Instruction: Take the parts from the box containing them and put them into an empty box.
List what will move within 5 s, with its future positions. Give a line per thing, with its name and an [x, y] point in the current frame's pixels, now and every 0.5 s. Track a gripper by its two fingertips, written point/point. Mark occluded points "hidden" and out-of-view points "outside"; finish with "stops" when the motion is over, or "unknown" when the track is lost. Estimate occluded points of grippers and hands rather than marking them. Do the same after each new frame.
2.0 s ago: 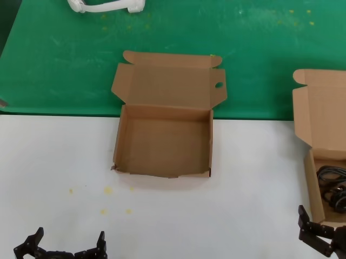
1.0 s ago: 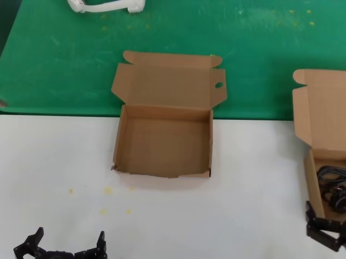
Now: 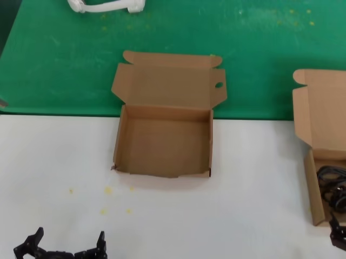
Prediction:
right gripper: [331, 213]/[345, 207] [338, 217]/[345, 212] outside outside outside outside outside outside outside outside outside

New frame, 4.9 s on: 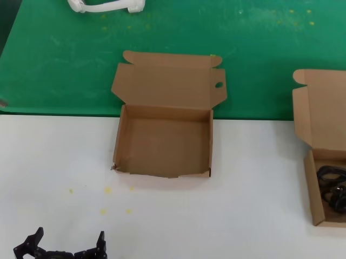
bundled black power cable: [339, 199] [339, 199] [339, 199] [340, 201] [341, 202] [341, 202] [341, 202] [341, 196] [341, 185] [318, 161] [263, 120]

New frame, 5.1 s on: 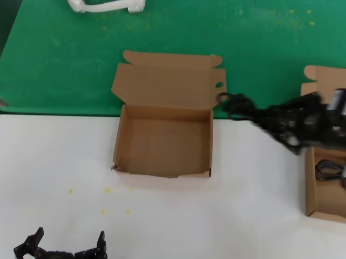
bundled black power cable: [252, 112] [210, 119] [169, 126] [170, 126] [170, 144] stops
right gripper: [253, 118]/[257, 111] [211, 124]/[215, 117] [169, 131]/[172, 124] [170, 131]/[174, 124] [167, 144]/[174, 117] [198, 118]/[217, 82] [232, 107]/[265, 73] [253, 111]/[297, 83] [275, 115]/[329, 93] [286, 134]/[343, 116] [290, 161]/[345, 147]

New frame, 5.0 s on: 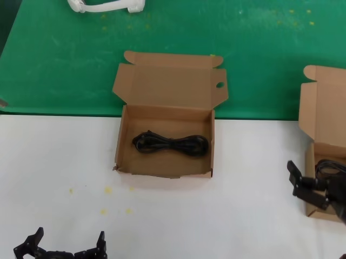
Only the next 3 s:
right gripper: [290, 161]/[345, 147] [299, 190]/[345, 181] [304, 207]/[345, 200] [305, 208]/[345, 202] [305, 209]/[345, 204] [305, 211]/[345, 206] [306, 213]/[345, 208]

